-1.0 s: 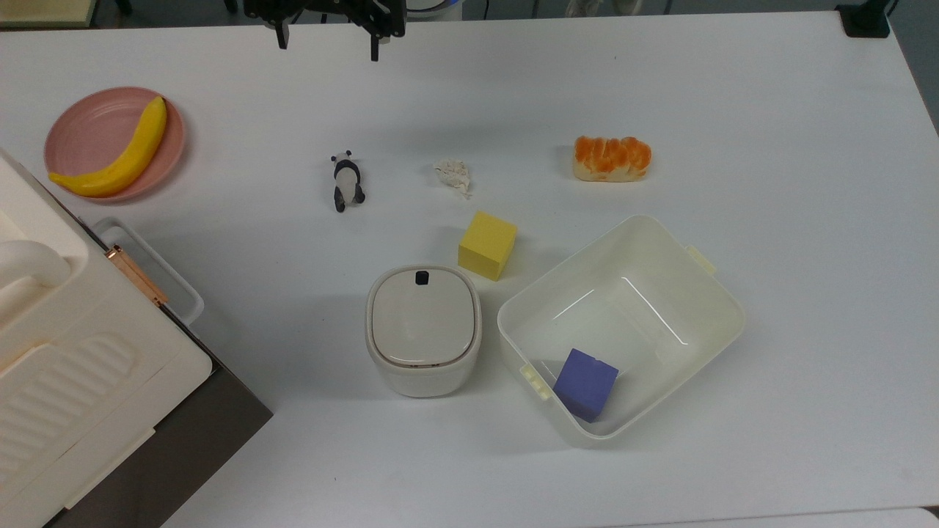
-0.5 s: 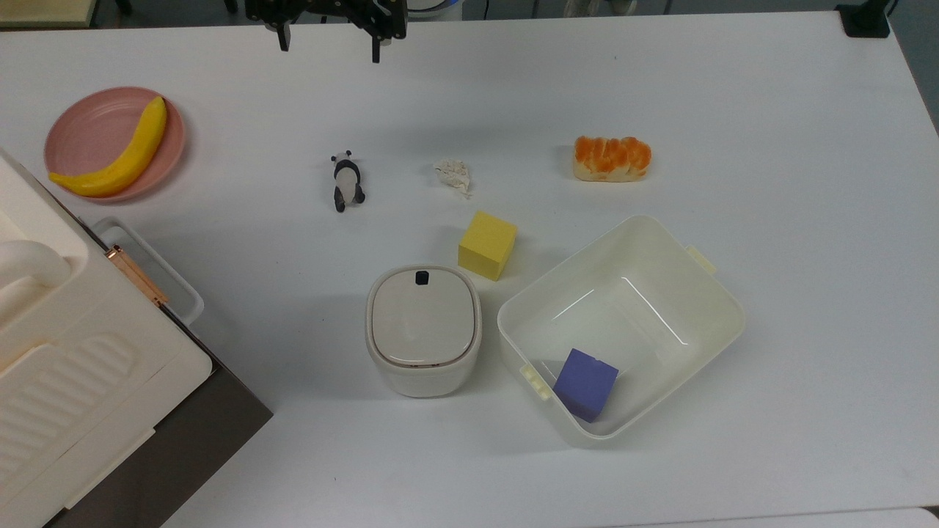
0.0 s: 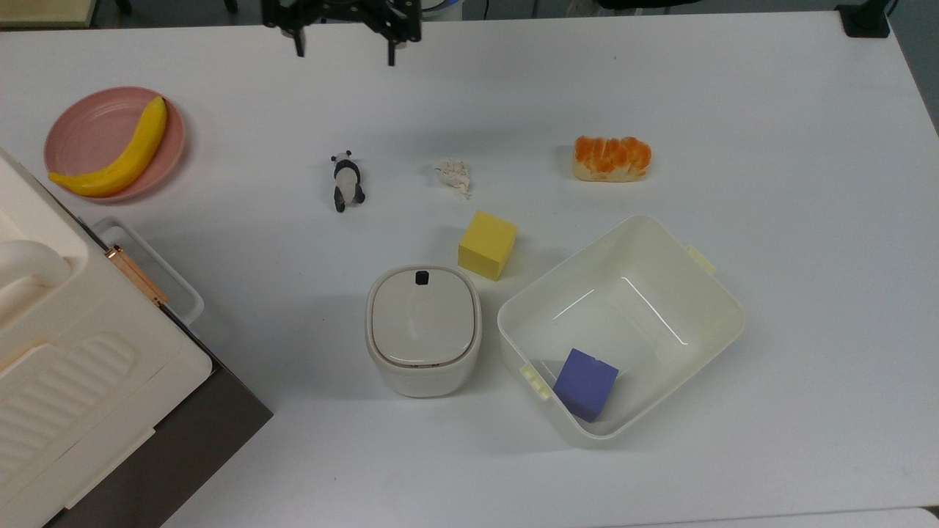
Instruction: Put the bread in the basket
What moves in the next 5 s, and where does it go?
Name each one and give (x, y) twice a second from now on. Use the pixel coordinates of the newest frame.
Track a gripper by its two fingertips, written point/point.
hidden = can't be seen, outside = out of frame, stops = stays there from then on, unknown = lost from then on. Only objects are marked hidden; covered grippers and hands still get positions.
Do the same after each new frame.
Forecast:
bread roll with orange crust: (612, 158) (612, 158) (612, 158) (612, 158) (612, 158) (611, 159) (614, 155) (629, 148) (651, 168) (631, 260) (627, 314)
gripper: (308, 51)/(390, 59) (400, 69)/(479, 65) (533, 81)/(598, 62) (594, 109)/(637, 78) (582, 167)/(599, 121) (570, 178)/(582, 134) (572, 166)/(575, 155) (586, 137)/(587, 134) (604, 140)/(607, 138) (601, 224)/(607, 223) (561, 263)/(605, 256)

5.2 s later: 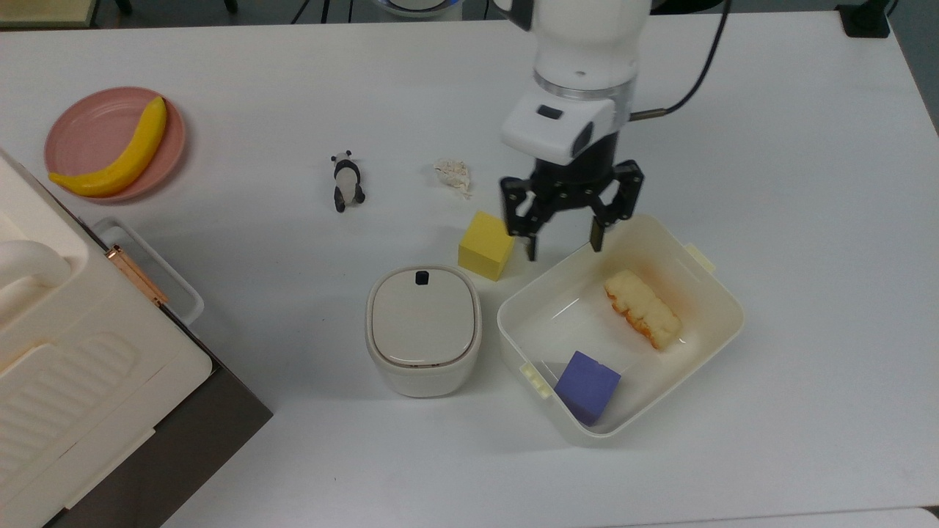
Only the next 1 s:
gripper: (537, 257)/(595, 249) (406, 144)/(488, 147) (304, 46)/(385, 60)

